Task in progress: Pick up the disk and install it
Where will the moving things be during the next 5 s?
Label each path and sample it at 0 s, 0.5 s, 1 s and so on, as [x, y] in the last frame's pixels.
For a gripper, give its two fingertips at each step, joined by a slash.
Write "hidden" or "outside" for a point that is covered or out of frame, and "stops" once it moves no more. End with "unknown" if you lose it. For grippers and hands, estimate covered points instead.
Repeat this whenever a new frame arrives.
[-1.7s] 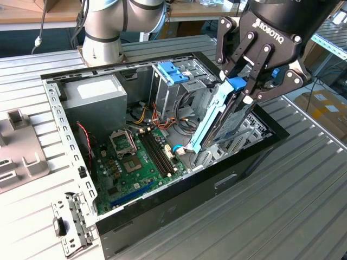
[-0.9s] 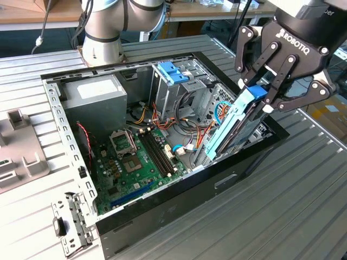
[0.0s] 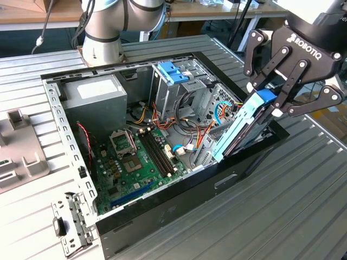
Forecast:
hard disk in blue caddy: [256, 122] [260, 123] [263, 125] [267, 126] [270, 128] [273, 129] [277, 131] [275, 129] [273, 126] [268, 121] [266, 119]
gripper: [250, 106]/[263, 118] [255, 108]/[268, 121] [259, 110]/[273, 123] [264, 113]/[277, 125] [268, 115]/[281, 128] [272, 117]/[286, 130] [276, 120]/[290, 133] [277, 119]/[290, 132] [270, 112]/[283, 125] [263, 106]/[276, 118] [261, 103]/[274, 115]

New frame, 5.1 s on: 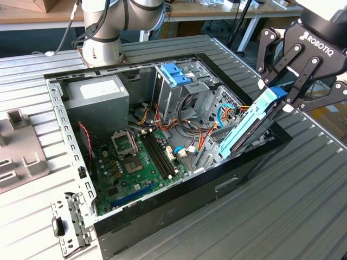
hard disk in blue caddy: [265, 119] [264, 117] [264, 114] [263, 112] [263, 110] [262, 107] [263, 104] [263, 103] [262, 102] [261, 101] [260, 100]
gripper: [261, 102]/[274, 114] [261, 100]/[273, 112] [260, 98]/[272, 110] [259, 96]/[271, 108] [259, 94]/[271, 105] [259, 91]/[271, 102] [259, 88]/[271, 99] [259, 85]/[270, 96] [259, 85]/[270, 95] [259, 85]/[270, 95] [256, 83]/[267, 93]

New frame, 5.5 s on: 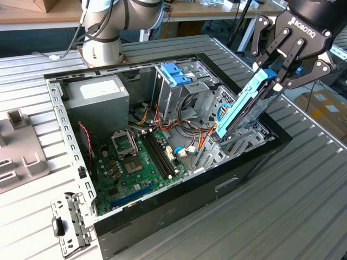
hard disk in blue caddy: [258, 101] [256, 102] [255, 103] [254, 104] [254, 105] [252, 106] [252, 107] [250, 109] [249, 110] stops
gripper: [255, 84]/[266, 95] [254, 85]/[265, 96] [252, 87]/[263, 98] [252, 89]/[262, 99] [251, 90]/[261, 100] [250, 91]/[260, 102] [249, 93]/[259, 103] [248, 95]/[257, 105] [246, 97]/[256, 107] [245, 99]/[255, 109] [245, 100]/[254, 110]

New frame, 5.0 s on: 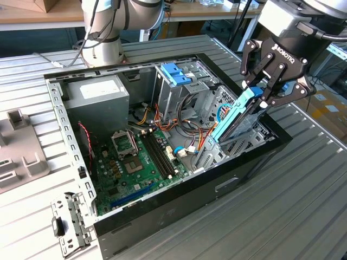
hard disk in blue caddy: [248, 112] [236, 129] [223, 146] stops
gripper: [245, 100]/[254, 110] [245, 100]/[254, 110] [244, 98]/[256, 111] [247, 102]/[253, 108] [253, 105]/[253, 105] [257, 104]/[258, 104] [260, 104]/[260, 104] [263, 106]/[263, 106] [266, 107]/[266, 107] stops

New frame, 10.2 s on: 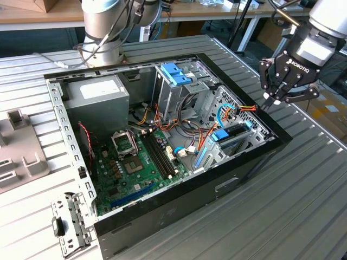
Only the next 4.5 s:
gripper: [265, 106]/[266, 107] [263, 106]/[263, 106] [261, 106]/[261, 106] [258, 106]/[259, 106] [257, 105]/[257, 105] [256, 105]/[256, 105] [254, 104]/[258, 106] [250, 102]/[262, 107] [252, 102]/[265, 107] [252, 103]/[265, 107]

